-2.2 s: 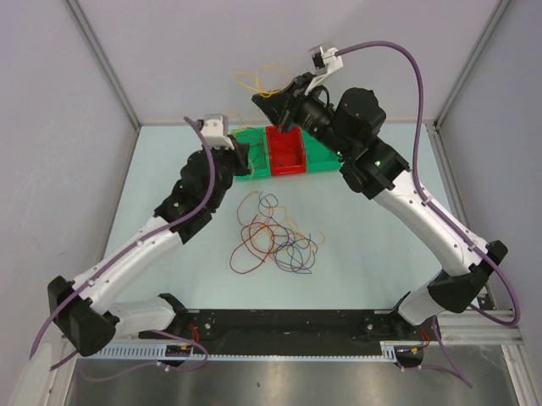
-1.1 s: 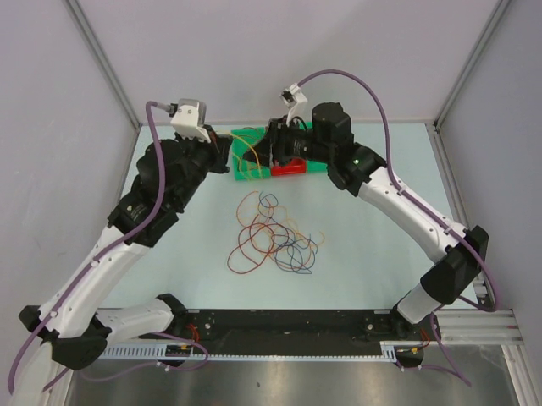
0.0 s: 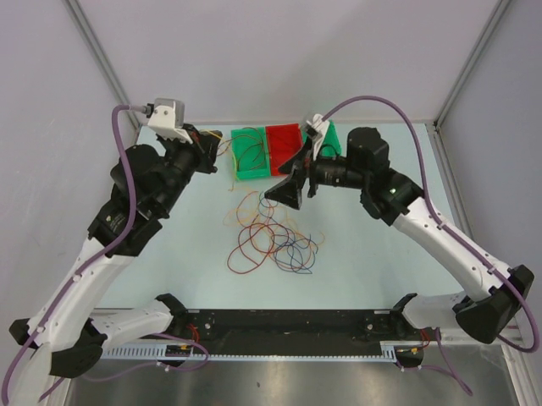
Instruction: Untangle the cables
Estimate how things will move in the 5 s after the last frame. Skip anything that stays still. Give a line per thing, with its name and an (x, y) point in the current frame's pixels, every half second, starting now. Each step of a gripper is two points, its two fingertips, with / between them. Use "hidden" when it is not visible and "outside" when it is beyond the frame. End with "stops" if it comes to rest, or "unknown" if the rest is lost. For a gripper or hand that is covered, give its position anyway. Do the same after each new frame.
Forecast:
yellow cable: (235, 188) (237, 194) (237, 195) (240, 199) (259, 173) (284, 140) (296, 130) (308, 130) (316, 136) (319, 141) (319, 142)
robot's left gripper: (219, 132)/(219, 132) (220, 130)/(220, 130) (221, 130)/(221, 130) (222, 130)/(222, 130) (190, 163)/(225, 161) (183, 215)/(215, 214) (181, 222)/(212, 221) stops
robot's right gripper: (265, 194)/(277, 170) (239, 211)/(254, 184) (230, 208)/(243, 184) (236, 195)/(236, 195) (265, 160)/(265, 160) (293, 108)/(293, 108) (310, 98)/(310, 98) (329, 102)/(329, 102) (332, 114)/(332, 114) (340, 117)/(340, 117) (342, 112)/(342, 112)

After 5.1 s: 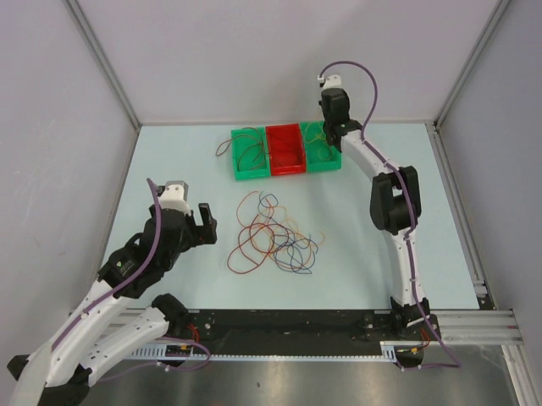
dark red cable: (256, 244) (256, 244) (256, 244) (256, 244) (256, 244) (256, 244) (252, 226) (244, 189) (239, 167) (244, 196) (246, 203)
robot's left gripper: (184, 222)/(214, 221) (183, 222)/(213, 221) (183, 222)/(214, 221) (205, 235)/(231, 233) (217, 256)/(238, 252) (226, 254)/(244, 251) (240, 247)/(242, 247) (242, 225)/(242, 225) (209, 174)/(209, 174) (219, 199)/(219, 199) (225, 200)/(225, 200)
robot's right gripper: (339, 114)/(342, 113) (324, 122)/(338, 118) (314, 121)/(332, 120) (290, 163)/(310, 159) (287, 183)/(307, 178) (282, 195)/(301, 190) (280, 200)/(298, 195) (279, 201)/(298, 196) (281, 198)/(299, 194) (279, 178)/(296, 179) (244, 181)/(259, 189)

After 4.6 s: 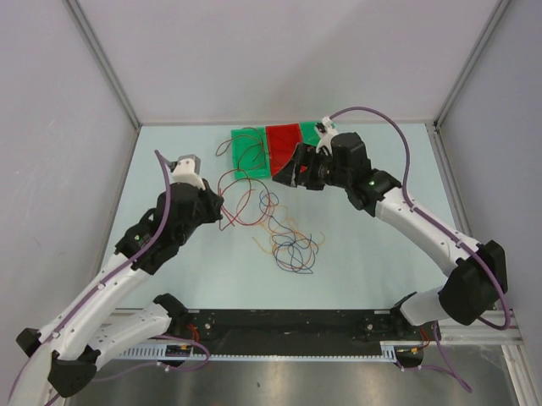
dark red cable: (245, 200) (247, 204) (249, 207) (252, 209) (253, 204) (251, 180) (252, 146) (257, 143) (248, 147) (250, 144) (244, 145)
robot's left gripper: (220, 198)/(220, 198) (225, 200)/(225, 200) (227, 203)/(227, 203) (231, 207)/(231, 207) (239, 210)/(240, 210) (200, 214)/(229, 212) (180, 226)/(208, 224) stops
robot's right gripper: (274, 178)/(292, 180) (239, 182)/(255, 190) (227, 183)/(240, 198) (231, 185)/(237, 192) (232, 185)/(232, 185) (231, 156)/(231, 156) (235, 135)/(235, 135) (240, 136)/(240, 136) (232, 143)/(232, 143) (239, 141)/(239, 141) (233, 150)/(242, 143)

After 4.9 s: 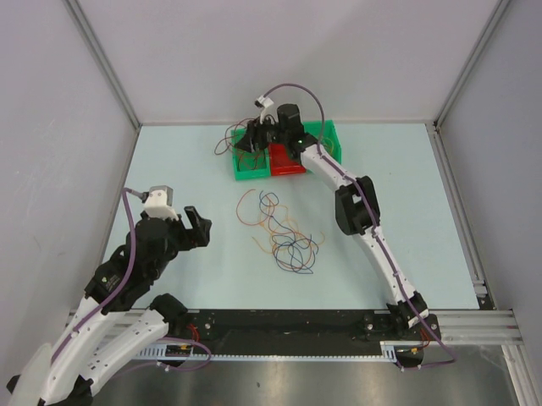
red-orange cable: (276, 233) (276, 233) (276, 233) (276, 233) (276, 233) (276, 233) (276, 233) (276, 232) (274, 222) (259, 194) (243, 178)
blue cable: (282, 228) (282, 228) (282, 228) (282, 228) (282, 228) (282, 228) (282, 228) (282, 228) (279, 224) (273, 216) (275, 218)
blue cable: (295, 254) (295, 254) (295, 254) (295, 254) (295, 254) (295, 254) (295, 254) (295, 254) (293, 252) (286, 242) (286, 239)
light orange cable: (288, 237) (288, 237) (288, 237) (288, 237) (288, 237) (288, 237) (288, 237) (288, 237) (283, 236) (276, 233) (275, 232)
robot's right gripper: (235, 146)/(244, 140) (230, 150)/(241, 142) (244, 128)/(258, 124) (278, 169)/(298, 165) (273, 193)/(290, 190) (269, 207)/(282, 205) (266, 203)/(274, 202) (271, 201)/(272, 201) (268, 188)/(268, 188) (260, 129)/(260, 129) (254, 76)/(254, 76)

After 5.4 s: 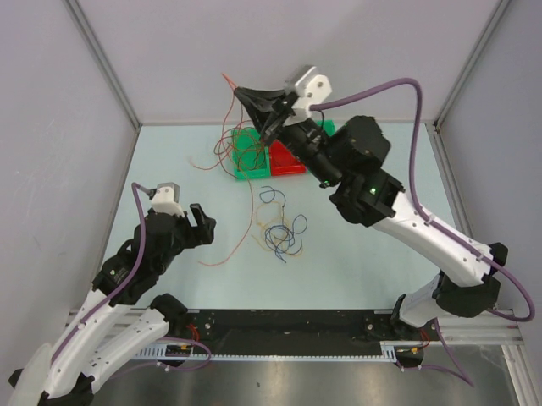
red-orange cable: (230, 165) (251, 122) (272, 110) (269, 95) (275, 104) (280, 114) (283, 126) (284, 138) (284, 141) (284, 143) (284, 147)
robot's right gripper: (237, 87)/(237, 87) (257, 72)/(257, 72) (266, 52)/(266, 52) (271, 40)/(271, 40) (283, 43)/(283, 43) (290, 52)/(290, 52) (283, 85)/(283, 85) (281, 106)/(281, 106) (290, 122)/(290, 122) (311, 116)/(311, 116) (291, 124)/(291, 124)

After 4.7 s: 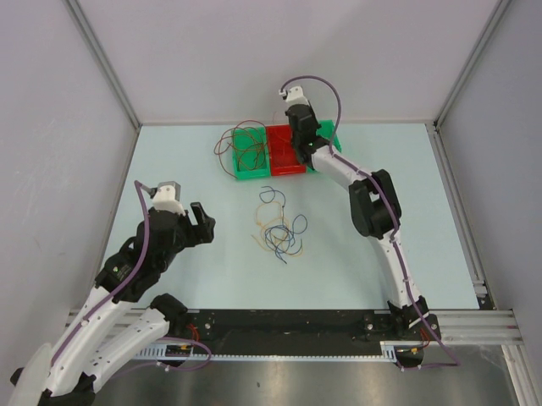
blue cable: (277, 219) (277, 219) (277, 219) (277, 219) (277, 219) (277, 218) (271, 198) (241, 177) (243, 196) (242, 201) (238, 200)
blue cable: (286, 236) (286, 236) (286, 236) (286, 236) (286, 236) (286, 235) (275, 219) (244, 229) (246, 236) (243, 241) (241, 244)
robot's left gripper: (187, 222)/(213, 220) (187, 222)/(213, 220) (187, 222)/(213, 220) (207, 226)/(230, 224) (250, 237)/(270, 238) (276, 235)/(276, 235) (266, 171)/(266, 171) (232, 143)/(232, 143) (237, 158)/(237, 158) (231, 156)/(231, 156) (227, 160)/(227, 160)
robot's right gripper: (311, 114)/(311, 114) (281, 130)/(281, 130) (288, 138)/(295, 135) (283, 119)/(303, 113) (305, 155)/(326, 152) (307, 173)/(326, 171) (308, 185)/(326, 182) (297, 187)/(313, 178) (266, 221)/(277, 208) (256, 218)/(267, 208) (249, 220)/(249, 220)

